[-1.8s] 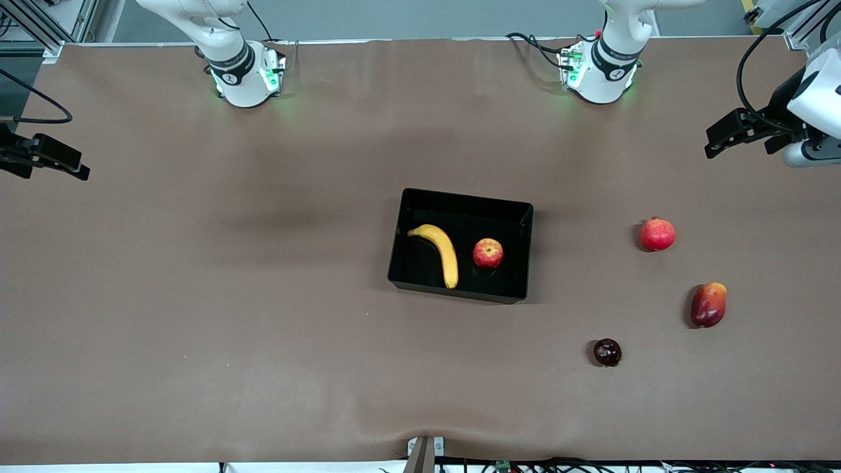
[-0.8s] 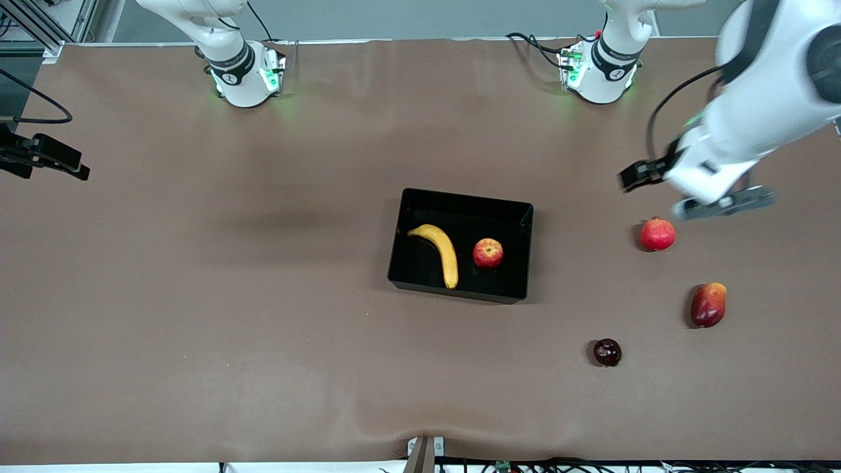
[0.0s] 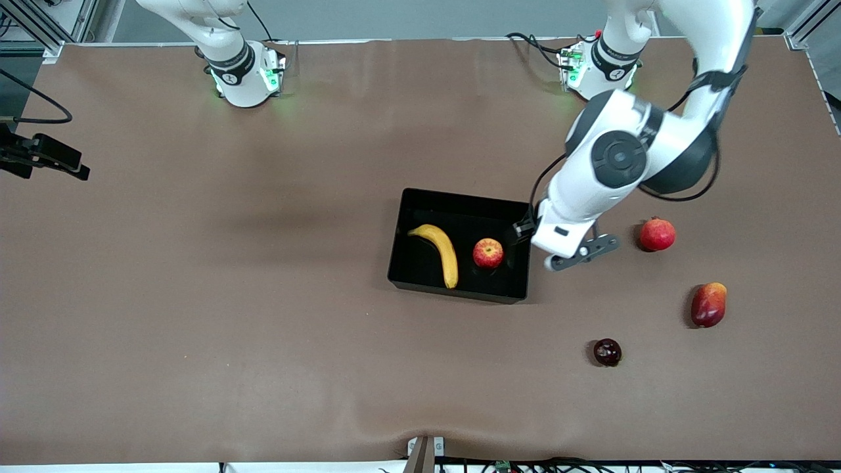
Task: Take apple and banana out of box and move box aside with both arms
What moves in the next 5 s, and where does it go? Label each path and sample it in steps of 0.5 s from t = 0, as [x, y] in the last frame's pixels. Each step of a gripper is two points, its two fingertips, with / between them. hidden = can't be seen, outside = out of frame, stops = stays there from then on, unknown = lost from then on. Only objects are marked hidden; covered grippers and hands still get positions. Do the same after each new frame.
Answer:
red-yellow apple: [488, 254] [488, 254] hidden hidden hidden hidden hidden [581, 264] [635, 272] [680, 278] [686, 284]
robot's left gripper: [516, 240]/[554, 225] [481, 253]/[513, 236] [474, 255]/[506, 238] [473, 259]/[505, 242] [472, 263]/[502, 247] [475, 262]/[499, 248] [486, 257]/[512, 243] [541, 263]/[571, 250] [626, 279]/[657, 271] [671, 284]/[701, 277] [677, 292]/[706, 286]
robot's right gripper: [33, 174]/[86, 175] [33, 174]/[86, 176] [43, 181]/[95, 182] [50, 184]/[101, 185] [65, 188]/[117, 187] [83, 202]/[133, 201] [100, 209]/[148, 210] [125, 218]/[172, 220] stops

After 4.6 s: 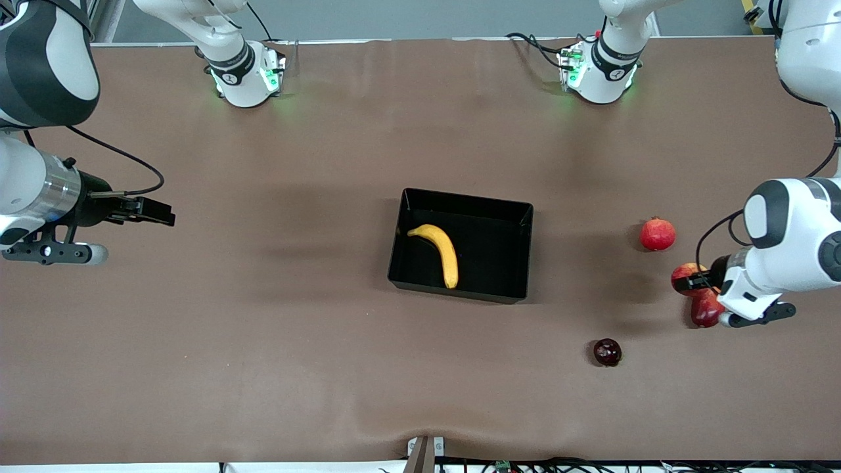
red-yellow apple: [690, 280] [684, 286] [670, 289] [649, 289] [652, 291] [662, 294] stops
robot's left gripper: [679, 285]/[708, 279] [675, 293]/[704, 287] [655, 293]/[683, 288] [627, 292]/[653, 285] [646, 297]/[673, 291] [652, 298]/[678, 292] [652, 300]/[687, 294] [598, 274]/[637, 267] [495, 243]/[533, 238] [451, 248]/[487, 239] [431, 256]/[464, 247]

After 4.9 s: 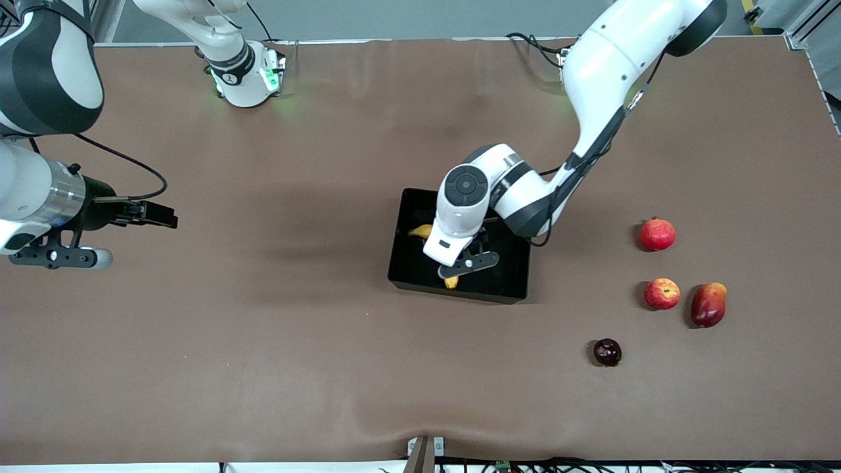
yellow banana: [440, 251] [440, 251] [440, 251] [440, 253] [436, 259] [445, 256] [485, 252] [553, 244] [598, 252] [618, 258] [607, 263]
robot's left gripper: [434, 256]/[468, 246] [430, 258]/[463, 249] [435, 257]/[458, 251] [438, 259]/[452, 255] [436, 265]/[451, 262] [440, 260]/[455, 255] [486, 260]/[502, 254] [550, 255]/[567, 253] [601, 257]/[618, 256] [622, 264]/[638, 263] [605, 271]/[620, 271]
robot's right gripper: [128, 221]/[175, 223] [129, 222]/[175, 223] [129, 222]/[175, 223] [129, 222]/[175, 223] [129, 222]/[175, 223] [130, 225]/[176, 226] [171, 253]/[215, 252] [225, 271]/[266, 266] [306, 265]/[346, 261] [365, 260]/[401, 255] [377, 253]/[411, 249]

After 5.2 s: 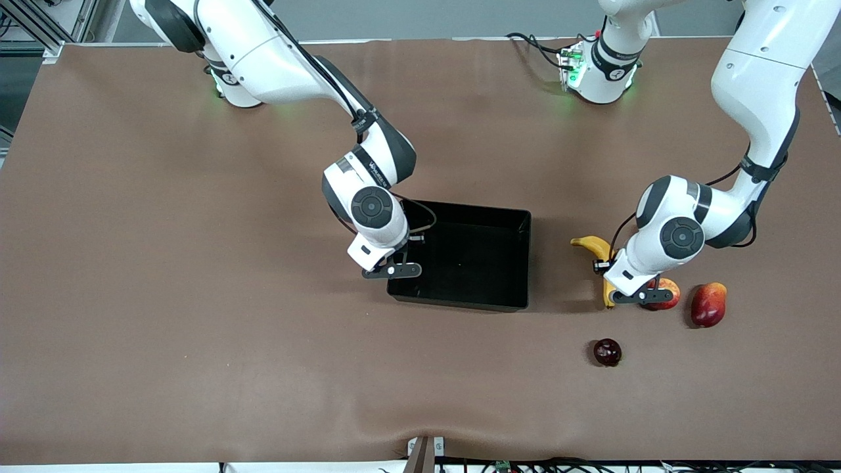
black rectangular box: [460, 255] [450, 260] [412, 276] [303, 295] [215, 290] [169, 279] [162, 282] stops
robot's left gripper: [603, 272]/[618, 271] [606, 278]/[642, 276] [655, 272]/[702, 264] [711, 244]/[764, 235] [724, 207]/[782, 198] [720, 184]/[773, 174] [710, 172]/[764, 164] stops
robot's right gripper: [387, 249]/[412, 247] [396, 253]/[397, 253] [353, 265]/[354, 266] [231, 283]/[232, 284] [156, 280]/[157, 280] [103, 277]/[104, 277] [108, 282]/[109, 282] [115, 284]/[117, 284] [88, 296]/[111, 296] [54, 306]/[96, 300] [64, 266]/[111, 260]

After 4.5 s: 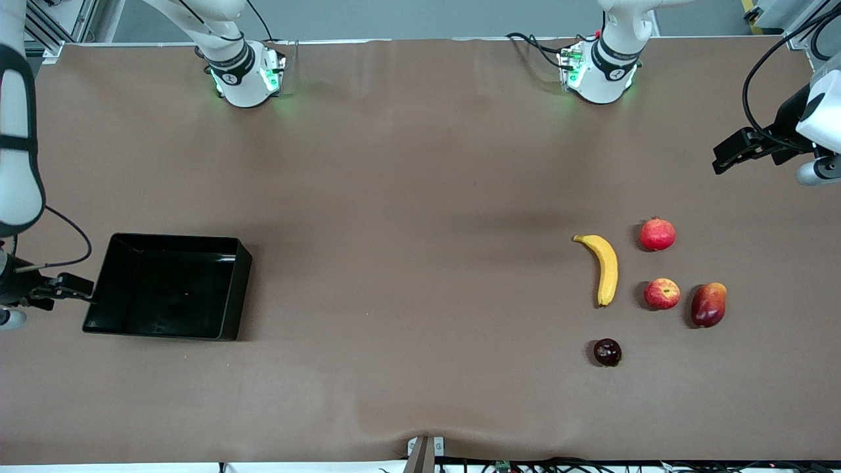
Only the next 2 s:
robot's left gripper: [717, 170]/[771, 161] [716, 170]/[770, 162] [712, 171]/[766, 164] [694, 169]/[749, 163] [702, 169]/[757, 163]
robot's right gripper: [54, 306]/[96, 300] [64, 266]/[111, 260] [52, 192]/[103, 190] [35, 155]/[88, 156] [42, 142]/[95, 146]

